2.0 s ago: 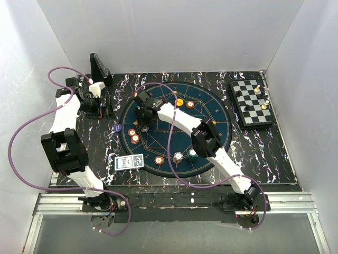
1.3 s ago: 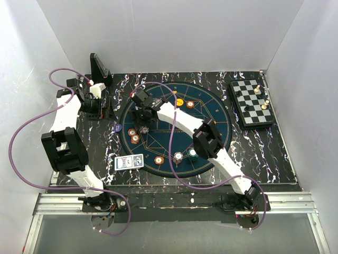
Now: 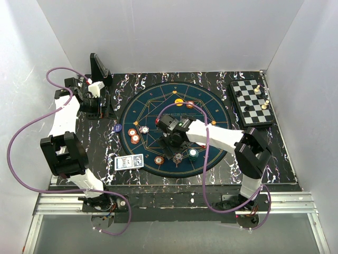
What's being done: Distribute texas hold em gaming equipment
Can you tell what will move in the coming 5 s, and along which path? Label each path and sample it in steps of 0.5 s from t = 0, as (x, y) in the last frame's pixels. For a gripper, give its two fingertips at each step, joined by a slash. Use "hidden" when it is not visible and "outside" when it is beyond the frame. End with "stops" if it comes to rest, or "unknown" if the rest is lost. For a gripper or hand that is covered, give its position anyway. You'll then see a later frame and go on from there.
blue and white chip stack: (178, 156) (178, 156) (178, 153) (177, 129) (179, 113) stops
right gripper: (168, 158)/(184, 151) (172, 159)/(183, 154) (174, 155)/(182, 151) (173, 129)/(182, 127) (174, 112)/(184, 111) (175, 109)/(186, 108) (172, 108)/(187, 106) (170, 124)/(187, 120) (167, 157)/(184, 151) (167, 160)/(183, 153) (167, 162)/(183, 155)

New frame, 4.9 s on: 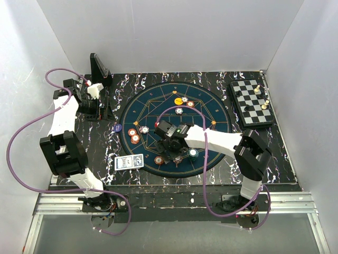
blue and white chip stack: (177, 158) (177, 158) (177, 155) (190, 142) (218, 126) (222, 131) (221, 132) (221, 132) hidden hidden hidden
right gripper: (167, 162)/(183, 155) (170, 161)/(183, 156) (172, 157)/(182, 153) (186, 143)/(195, 141) (213, 126)/(223, 126) (217, 129)/(227, 131) (214, 128)/(228, 130) (205, 124)/(222, 126) (180, 148)/(198, 145) (184, 156)/(200, 151) (187, 155)/(199, 152)

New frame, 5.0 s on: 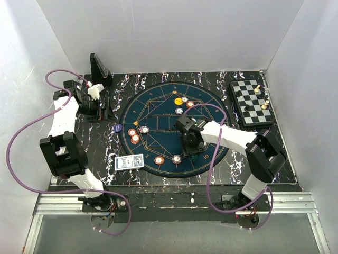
green chip stack: (193, 153) (193, 153) (193, 153) (193, 153) (193, 153) (190, 150) (182, 138) (161, 132) (149, 138) stops
right gripper: (187, 155)/(199, 152) (189, 155)/(199, 152) (189, 154)/(199, 152) (188, 153)/(198, 151) (188, 153)/(198, 151) (186, 150)/(196, 148) (177, 139)/(187, 137) (156, 132)/(166, 129) (144, 139)/(155, 135) (143, 137)/(156, 132) (154, 138)/(168, 133)

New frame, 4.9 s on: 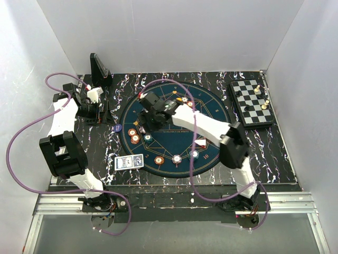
green chip stack: (194, 155) (194, 155) (194, 155) (194, 155) (194, 154) (194, 154) hidden (200, 108) stops
right gripper: (144, 131)/(157, 126) (180, 154)/(196, 150) (184, 157)/(200, 152) (187, 157)/(200, 154) (188, 156)/(199, 153) (189, 155)/(199, 152) (195, 122)/(204, 121) (195, 108)/(205, 108) (194, 109)/(207, 108) (195, 111)/(213, 111) (185, 153)/(202, 149)

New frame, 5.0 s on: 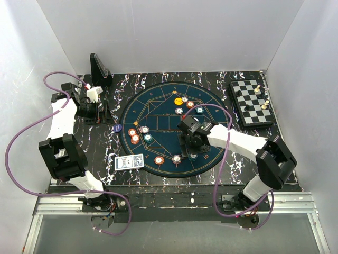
green chip stack: (193, 156) (193, 156) (198, 155) (203, 154) (207, 154) (209, 154) (211, 155) stops
left gripper: (114, 124)/(108, 102) (114, 124)/(108, 102) (114, 124)/(108, 102) (114, 124)/(108, 102) (115, 131)/(109, 109) (117, 148)/(113, 127) (119, 165)/(118, 146) (120, 171)/(120, 154) (122, 170)/(121, 154) stops
right gripper: (184, 156)/(201, 152) (184, 158)/(200, 154) (191, 156)/(204, 154) (197, 154)/(208, 154) (201, 152)/(210, 149) (201, 148)/(207, 137) (201, 145)/(204, 125) (200, 143)/(202, 119) (198, 142)/(201, 119) stops

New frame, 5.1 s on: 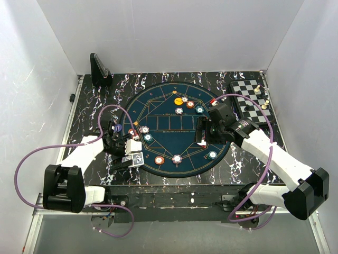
playing card box: (129, 161) (130, 161) (131, 160) (136, 147) (143, 125) (149, 126) (151, 122) stops
left gripper: (124, 169)/(122, 155) (125, 170)/(123, 156) (127, 168)/(125, 154) (132, 154)/(129, 141) (138, 134)/(135, 120) (144, 135)/(141, 121) (147, 131)/(143, 118) (148, 131)/(144, 118) (147, 130)/(142, 116) (143, 130)/(137, 116) (142, 133)/(135, 121)
right gripper: (196, 142)/(199, 119) (196, 142)/(199, 119) (195, 143)/(198, 120) (183, 138)/(189, 117) (163, 130)/(175, 113) (155, 128)/(165, 113) (151, 128)/(160, 114) (151, 126)/(158, 115) (153, 124)/(158, 117) (157, 125)/(160, 119) (157, 123)/(160, 117)

